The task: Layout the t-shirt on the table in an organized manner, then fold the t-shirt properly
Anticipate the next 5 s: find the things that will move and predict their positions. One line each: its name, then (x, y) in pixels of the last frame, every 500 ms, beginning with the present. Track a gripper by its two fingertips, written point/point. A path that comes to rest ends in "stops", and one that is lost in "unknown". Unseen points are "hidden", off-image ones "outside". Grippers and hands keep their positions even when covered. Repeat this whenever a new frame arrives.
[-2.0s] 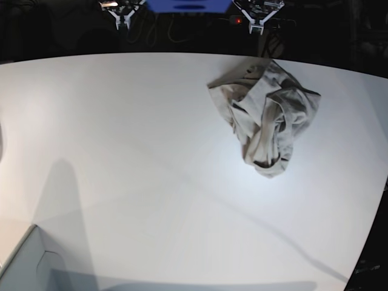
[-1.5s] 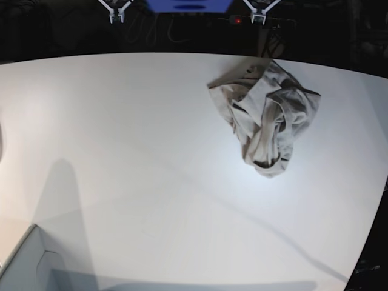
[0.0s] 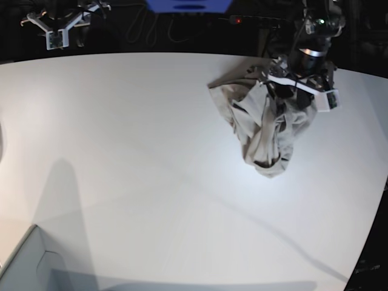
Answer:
grey t-shirt: (268, 115) (268, 115) (272, 119) (281, 127) (290, 135) (296, 187) (328, 200) (310, 176) (233, 167) (186, 156) (186, 156)
robot's left gripper: (300, 104)/(278, 110) (290, 97)/(268, 104) (279, 103)/(278, 103) (313, 110)/(312, 110) (352, 215)/(352, 216) outside outside (274, 288)/(273, 288) (123, 226)/(123, 225) (106, 179)/(76, 162) (261, 131)/(229, 131)
robot's right gripper: (82, 42)/(66, 44) (82, 45)/(65, 47) (82, 44)/(65, 47) (82, 45)/(65, 47) (81, 47)/(65, 49) (60, 54)/(44, 53) (50, 52)/(35, 50) (50, 54)/(35, 52) (50, 57)/(35, 55) (50, 60)/(35, 58) (77, 88)/(60, 90)

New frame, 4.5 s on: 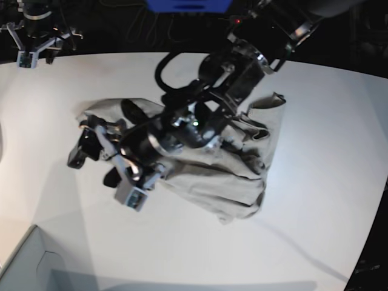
robot's left gripper: (106, 179)/(76, 162) (261, 131)/(229, 131) (240, 120)/(212, 125) (256, 121)/(231, 131) (314, 142)/(290, 154) (304, 154)/(277, 165) (273, 109)/(246, 118) (252, 103)/(226, 111) (224, 106)/(196, 112) (215, 117)/(189, 125) (225, 119)/(212, 127)
robot's right gripper: (50, 60)/(35, 58) (77, 88)/(60, 90) (104, 98)/(87, 102) (101, 99)/(84, 103) (106, 105)/(90, 109) (148, 100)/(134, 108) (150, 106)/(136, 113) (119, 98)/(118, 99) (84, 131)/(81, 131) stops

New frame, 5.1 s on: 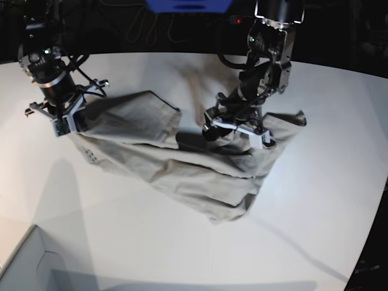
grey t-shirt: (186, 156) (199, 160) (213, 165) (214, 182) (208, 208) (201, 234) (201, 227) (201, 211) (197, 198) stops
robot's left gripper: (225, 122)/(212, 130) (226, 123)/(225, 123) (324, 182)/(323, 183) outside outside outside outside (374, 281)/(374, 282) (368, 267)/(347, 286) (367, 172)/(347, 189) (354, 118)/(338, 135)
robot's right gripper: (84, 128)/(82, 129) (84, 127)/(81, 127) (72, 149)/(70, 149) (41, 190)/(38, 190) (16, 268)/(13, 267) outside outside outside (83, 282)/(67, 280) (85, 232)/(66, 232) (146, 143)/(126, 146)

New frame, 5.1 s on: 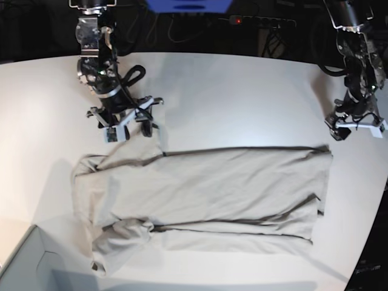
grey t-shirt: (197, 198) (199, 192) (201, 186) (203, 179) (199, 177) (193, 177) (188, 177) stops
robot's left gripper: (354, 118)/(338, 136) (354, 118)/(338, 136) (366, 111)/(352, 130) (332, 101)/(313, 117) (302, 117)/(296, 123) (340, 130)/(340, 130) (325, 169)/(318, 179) (321, 157)/(307, 176) (337, 129)/(327, 142) (292, 166)/(286, 176) (311, 161)/(305, 170)
robot's right gripper: (149, 136)/(129, 138) (143, 141)/(130, 141) (111, 156)/(109, 157) (97, 167)/(95, 167) (97, 166)/(94, 166) (93, 174)/(91, 174) (93, 194)/(91, 194) (95, 191)/(93, 191) (95, 190)/(93, 190) (97, 182)/(95, 182) (97, 179)/(95, 179)

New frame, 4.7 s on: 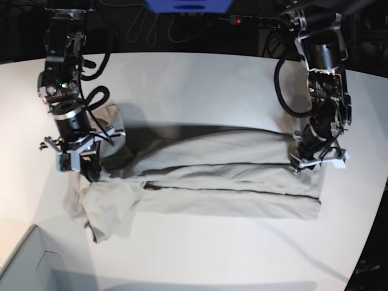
robot's left gripper: (303, 157)/(298, 168) (310, 164)/(304, 174) (310, 166)/(304, 176) (308, 163)/(302, 174) (307, 173)/(305, 178) (314, 181)/(314, 181) (313, 163)/(303, 180) (309, 166)/(300, 184) (306, 169)/(301, 178) (323, 194)/(323, 195) (359, 173)/(359, 174)
robot's right gripper: (96, 179)/(94, 180) (97, 179)/(95, 179) (96, 179)/(94, 179) (96, 180)/(94, 181) (96, 180)/(94, 180) (95, 179)/(94, 179) (95, 179)/(94, 179) (96, 178)/(94, 178) (95, 179)/(94, 180) (91, 181)/(89, 181) (98, 161)/(96, 161)

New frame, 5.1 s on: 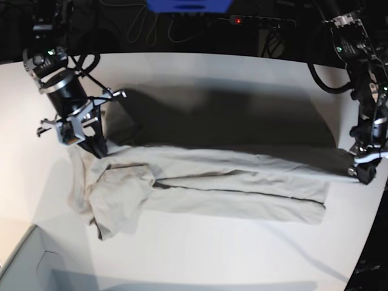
grey t-shirt: (194, 181) (205, 207) (171, 273) (183, 273) (190, 207) (197, 179) (200, 173) (201, 173) (201, 172) stops
robot's left gripper: (365, 179)/(365, 179) (320, 277)/(320, 278) outside outside (326, 175)/(326, 175) (348, 126)/(348, 127) (350, 136)/(350, 137) (355, 137)/(355, 137) (355, 136)/(355, 137) (353, 124)/(353, 125) (353, 124)/(353, 125)
robot's right gripper: (104, 155)/(102, 156) (89, 247)/(87, 248) outside (65, 283)/(63, 284) (92, 151)/(90, 152) (109, 108)/(107, 109) (98, 107)/(82, 113) (94, 99)/(79, 101) (94, 93)/(90, 94) (62, 100)/(61, 100) (93, 95)/(74, 96)

